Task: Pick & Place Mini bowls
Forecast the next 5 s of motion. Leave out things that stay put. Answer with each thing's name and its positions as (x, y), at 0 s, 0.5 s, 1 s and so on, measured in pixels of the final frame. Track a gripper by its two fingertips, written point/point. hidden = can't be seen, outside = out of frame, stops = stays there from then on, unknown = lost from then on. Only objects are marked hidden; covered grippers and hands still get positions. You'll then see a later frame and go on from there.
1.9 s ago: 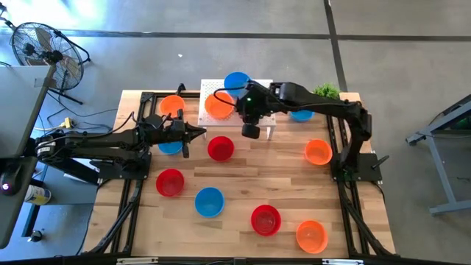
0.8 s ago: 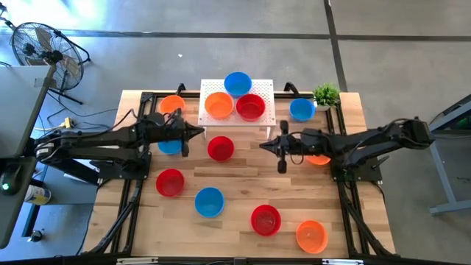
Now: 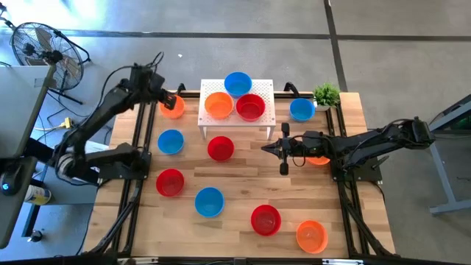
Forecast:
orange mini bowl: (172, 107) (172, 107) (172, 107) (170, 107) (164, 90) (173, 76) (200, 78) (218, 92) (219, 96) (219, 100) (220, 103)
robot's left gripper: (171, 93)/(171, 93) (177, 109)/(181, 112) (178, 113)/(182, 117) (178, 116)/(178, 116) (169, 104)/(169, 104) (175, 80)/(175, 80) (206, 97)/(206, 97) (217, 106)/(217, 106) (219, 109)/(219, 109) (218, 112)/(218, 112) (220, 114)/(220, 115)

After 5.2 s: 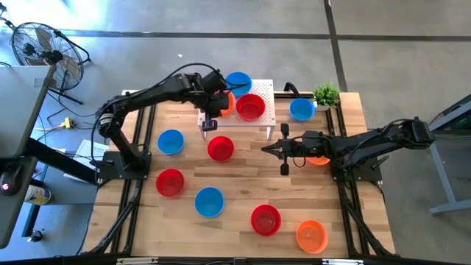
red mini bowl: (221, 149) (221, 149) (221, 149) (221, 149) (221, 149) (221, 149) (221, 149) (221, 149) (238, 154) (261, 161) (266, 162)
robot's left gripper: (221, 114)/(221, 115) (221, 114)/(221, 115) (219, 112)/(219, 118) (219, 110)/(219, 110) (209, 115)/(209, 115) (198, 124)/(198, 124) (195, 128)/(195, 128) stops
robot's right gripper: (261, 149)/(261, 149) (262, 150)/(262, 150) (262, 150)/(262, 150) (262, 149)/(262, 149) (262, 144)/(262, 144) (259, 152)/(260, 147) (240, 162)/(240, 154) (231, 161)/(229, 157) (234, 160)/(234, 160) (263, 175)/(263, 175) (267, 165)/(269, 159)

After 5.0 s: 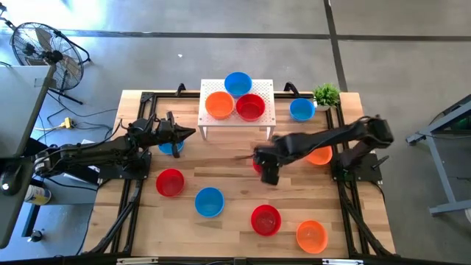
red mini bowl: (266, 162) (266, 162) (266, 162) (256, 153) (251, 108) (251, 101) (250, 105) stops
robot's left gripper: (196, 131)/(196, 131) (196, 131)/(196, 131) (196, 131)/(196, 131) (196, 131)/(196, 131) (196, 131)/(196, 131) (196, 132)/(196, 132) (196, 132)/(196, 132) (196, 133)/(196, 133) (196, 134)/(196, 134) (197, 139)/(197, 139) (197, 151)/(197, 151)
robot's right gripper: (267, 165)/(269, 159) (274, 155)/(278, 152) (273, 156)/(275, 154) (263, 151)/(263, 150) (262, 92)/(262, 92) (259, 92)/(259, 92) (256, 94)/(257, 93) (255, 95)/(255, 95) (251, 114)/(251, 114) (268, 129)/(268, 129) (271, 133)/(271, 133)

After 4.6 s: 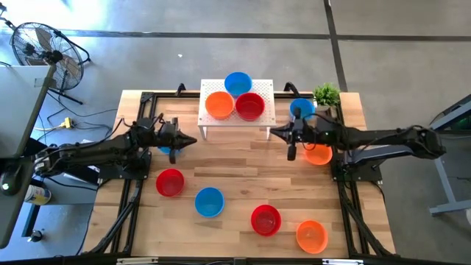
blue mini bowl: (210, 202) (210, 202) (210, 202) (210, 197) (209, 182) (209, 168) (209, 162) stops
robot's left gripper: (197, 141)/(197, 141) (197, 154)/(197, 154) (201, 170)/(202, 176) (206, 184)/(207, 190) (206, 176)/(206, 177) (205, 150)/(205, 150) (205, 146)/(207, 151) (208, 171)/(207, 178) stops

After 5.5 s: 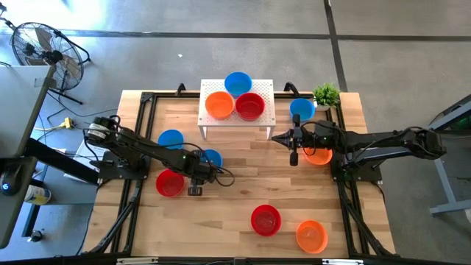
blue mini bowl: (209, 162) (211, 128) (213, 95) (221, 72) (234, 72) (238, 78) (238, 82) stops
robot's left gripper: (204, 173)/(204, 178) (209, 170)/(209, 170) (208, 123)/(208, 123) (227, 82)/(227, 82) (237, 85)/(237, 85) (238, 90)/(238, 90) (238, 88)/(238, 92) (236, 93)/(236, 95) stops

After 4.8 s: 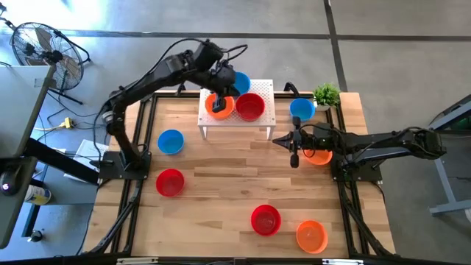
red mini bowl: (266, 220) (266, 220) (266, 220) (266, 220) (266, 220) (264, 203) (262, 186) (260, 172) stops
robot's left gripper: (239, 93)/(239, 93) (221, 100)/(221, 100) (209, 117)/(209, 117) (202, 122)/(202, 122) stops
robot's right gripper: (272, 141)/(272, 141) (273, 140)/(273, 140) (276, 149)/(276, 148) (269, 190)/(270, 183) (266, 207)/(267, 201) (266, 206)/(266, 204) (266, 188)/(266, 188) (267, 162)/(267, 162) (263, 162)/(265, 160) (261, 180)/(261, 173) (260, 187)/(260, 179)

